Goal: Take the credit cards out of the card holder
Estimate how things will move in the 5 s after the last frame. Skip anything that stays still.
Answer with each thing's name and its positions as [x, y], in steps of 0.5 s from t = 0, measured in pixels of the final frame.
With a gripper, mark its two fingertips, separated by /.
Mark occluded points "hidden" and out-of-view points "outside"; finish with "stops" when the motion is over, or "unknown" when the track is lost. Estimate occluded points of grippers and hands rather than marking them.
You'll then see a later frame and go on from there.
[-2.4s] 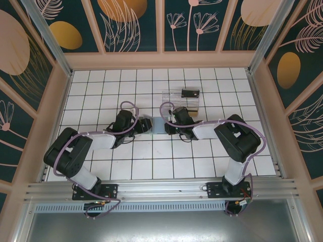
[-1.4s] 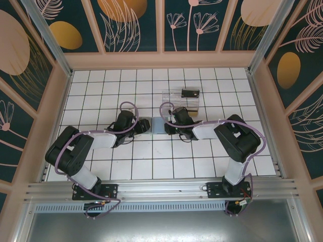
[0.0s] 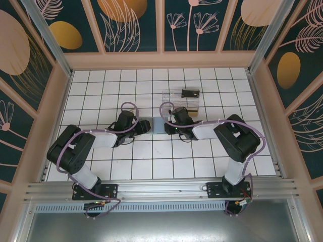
robot's left gripper: [142, 127]/[149, 125] [144, 125]/[151, 123] [140, 122]/[148, 119] [141, 123]/[148, 121] [143, 124]/[150, 122] [145, 124]/[153, 122] [155, 122]/[162, 120] [155, 118]/[160, 116] [142, 118]/[144, 117] [141, 123]/[143, 123] [141, 123]/[143, 122]
robot's right gripper: [166, 127]/[169, 126] [166, 126]/[168, 126] [166, 127]/[168, 126] [166, 127]/[168, 126] [166, 126]/[168, 126] [166, 126]/[168, 126] [166, 126]/[169, 126] [170, 125]/[173, 125] [155, 116]/[158, 117] [150, 121]/[152, 122] [150, 123]/[153, 124]

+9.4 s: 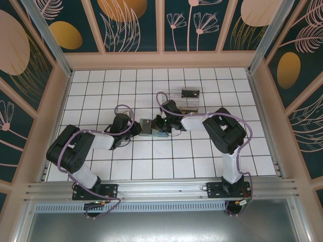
black credit card: [147, 127] [147, 127] [147, 127] [147, 127] [147, 127] [147, 127] [147, 127] [148, 127] [152, 127] [161, 120] [170, 109]
robot's left gripper: [139, 127]/[140, 127] [139, 124]/[141, 124] [143, 124]/[144, 123] [142, 125]/[142, 125] [142, 125]/[143, 125] [142, 125]/[143, 125] [142, 125]/[143, 125] [140, 126]/[145, 124] [139, 127]/[142, 126] [139, 127]/[141, 126] [138, 120]/[142, 119]
robot's right gripper: [151, 127]/[153, 128] [152, 127]/[154, 128] [152, 127]/[154, 128] [152, 127]/[154, 128] [151, 126]/[153, 127] [152, 127]/[154, 128] [151, 127]/[153, 128] [153, 128]/[153, 128] [157, 128]/[157, 128] [166, 127]/[166, 127] [173, 116]/[174, 116]

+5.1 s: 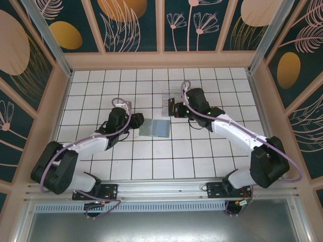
black credit card: [172, 107] [178, 107] hidden [190, 93] stops
robot's left gripper: [137, 117]/[142, 116] [126, 118]/[139, 116] [124, 117]/[136, 114] [124, 118]/[136, 115] [123, 118]/[136, 115] [123, 118]/[136, 115] [123, 118]/[135, 115] [122, 118]/[135, 115] [122, 118]/[135, 115] [119, 119]/[133, 115] [104, 113]/[120, 105]
robot's right gripper: [175, 108]/[175, 108] [182, 98]/[182, 97] [187, 98]/[187, 98] [196, 96]/[196, 96] [193, 97]/[193, 97] [191, 97]/[191, 97] [191, 97]/[191, 97] [192, 95]/[193, 90] [194, 88]/[197, 82] [201, 92]/[220, 85] [210, 106]/[228, 107]

